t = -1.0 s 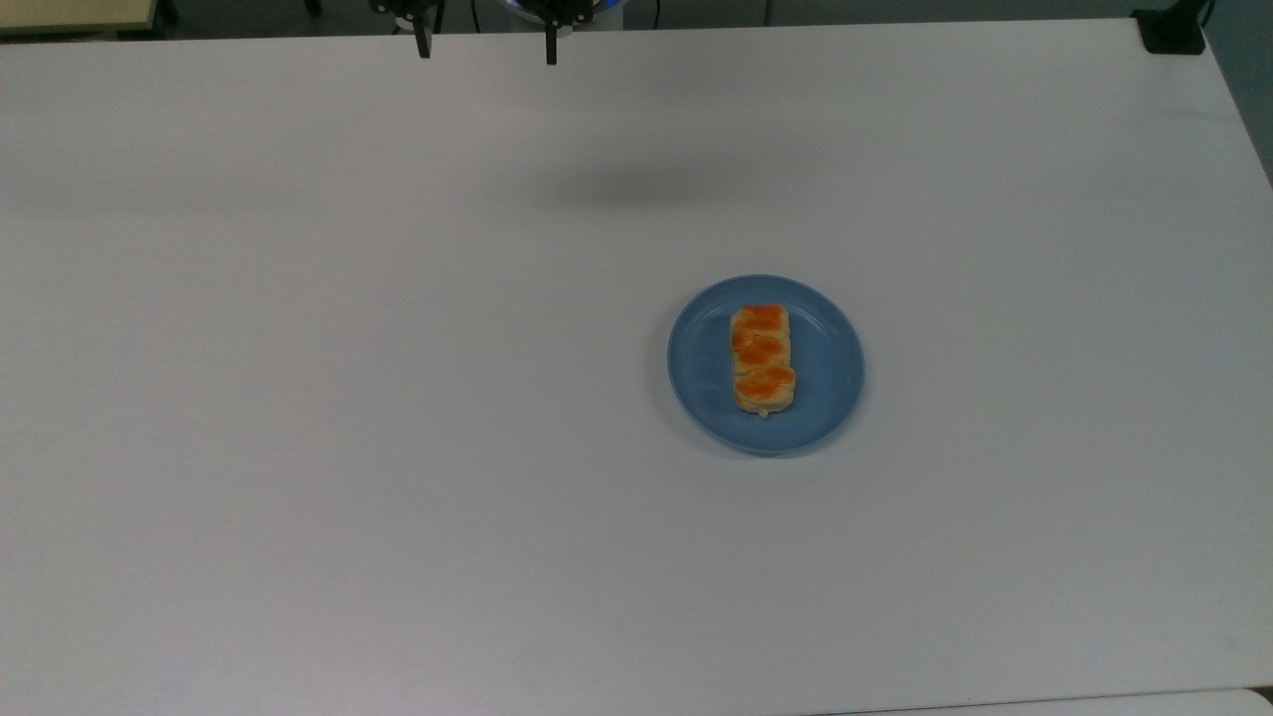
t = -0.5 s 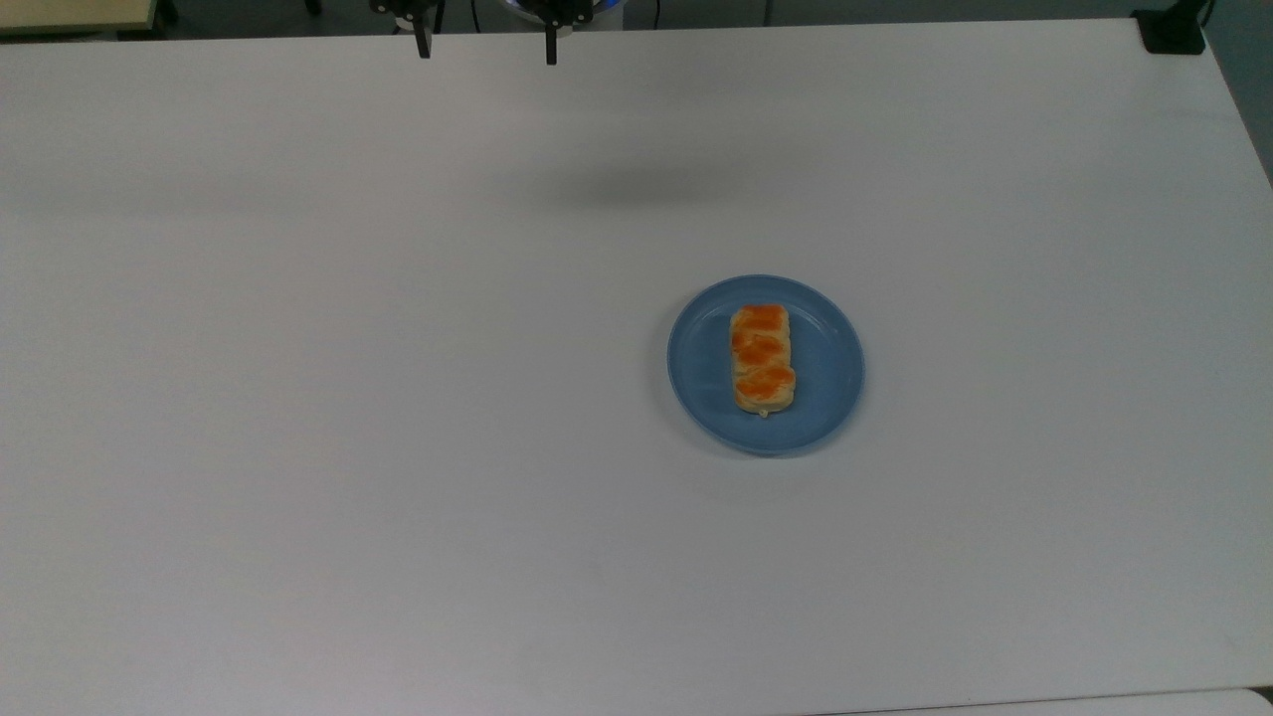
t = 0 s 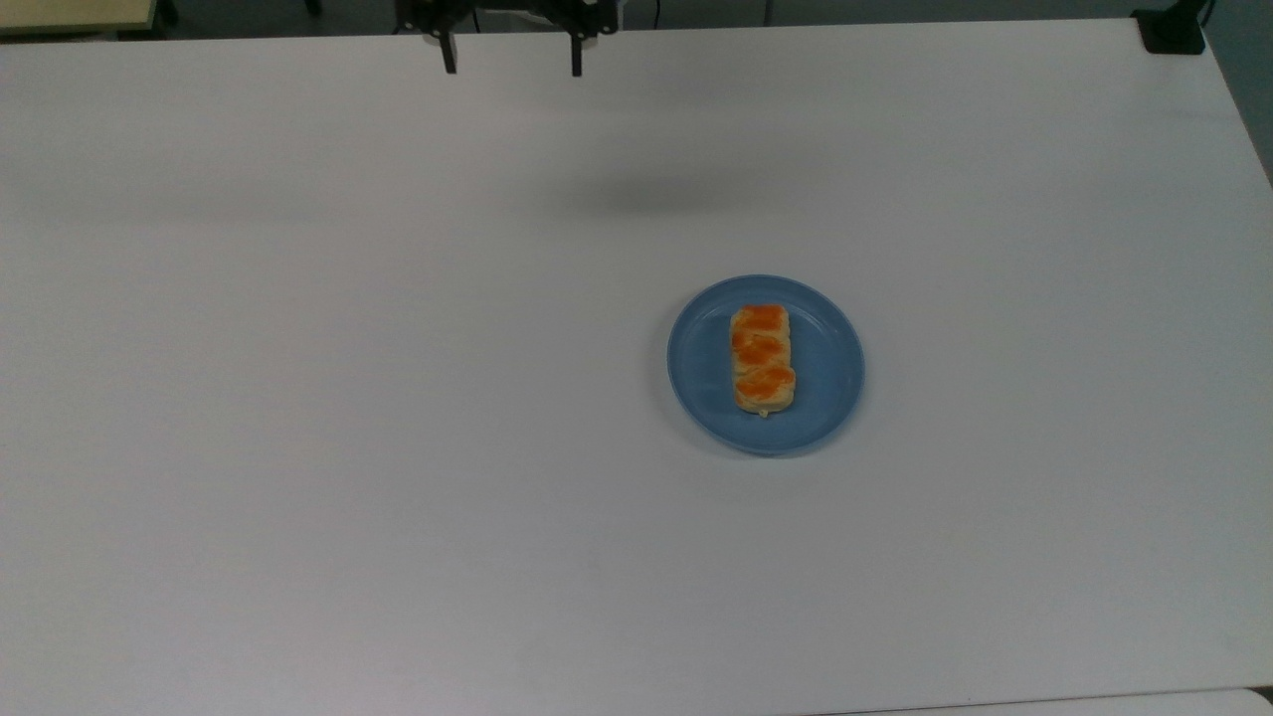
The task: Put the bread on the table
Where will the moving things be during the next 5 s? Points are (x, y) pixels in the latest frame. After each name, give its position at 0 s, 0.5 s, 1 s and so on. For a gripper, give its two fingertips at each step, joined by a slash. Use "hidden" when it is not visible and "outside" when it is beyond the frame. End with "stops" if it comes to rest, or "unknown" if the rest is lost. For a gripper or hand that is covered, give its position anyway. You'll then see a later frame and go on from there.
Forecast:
golden bread loaf: (762, 358) (762, 358) (762, 358) (760, 358) (756, 360) (737, 365) (637, 365) (537, 372) stops
gripper: (466, 69)/(577, 71) (615, 167)/(719, 173) (697, 299)/(787, 310) (716, 346)/(800, 361) (732, 356)/(777, 365) (737, 361)/(781, 367) (593, 364)/(639, 367) (510, 368)/(560, 370) (487, 368)/(574, 370) (474, 247)/(578, 255) (463, 67)/(575, 79)

